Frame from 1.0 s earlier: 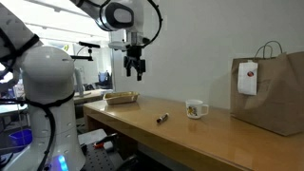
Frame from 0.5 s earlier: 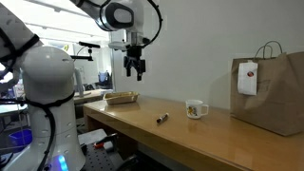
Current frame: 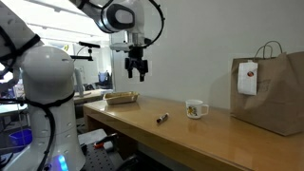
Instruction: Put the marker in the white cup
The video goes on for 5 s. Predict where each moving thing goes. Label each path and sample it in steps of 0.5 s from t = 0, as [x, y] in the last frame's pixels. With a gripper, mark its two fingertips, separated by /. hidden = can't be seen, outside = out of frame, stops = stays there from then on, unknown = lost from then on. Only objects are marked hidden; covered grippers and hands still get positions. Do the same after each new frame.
black and white marker: [162, 118] [162, 118] [162, 118] [163, 118] [164, 116] [165, 113] [168, 107] [173, 95] [177, 89] [182, 89] [188, 92]
gripper: [142, 81]/[131, 78] [156, 93]/[143, 92] [169, 107]/[155, 105] [170, 117]/[161, 116] [171, 117]/[162, 116] [169, 116]/[166, 116] [172, 104]/[169, 104] [174, 90]/[171, 90] [177, 83]/[174, 83] [180, 80]/[177, 81] [187, 86]/[184, 86]

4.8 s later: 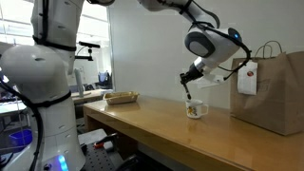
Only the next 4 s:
black and white marker: [187, 91] [191, 93] [192, 96] [192, 103] [192, 107] stops
gripper: [185, 83]/[182, 84] [187, 85]/[185, 86] [189, 89]/[187, 90] [190, 91]/[186, 93] [193, 85]/[186, 88] [188, 79]/[179, 79] [178, 78]/[167, 77] [180, 79]/[167, 79] [185, 78]/[172, 79]

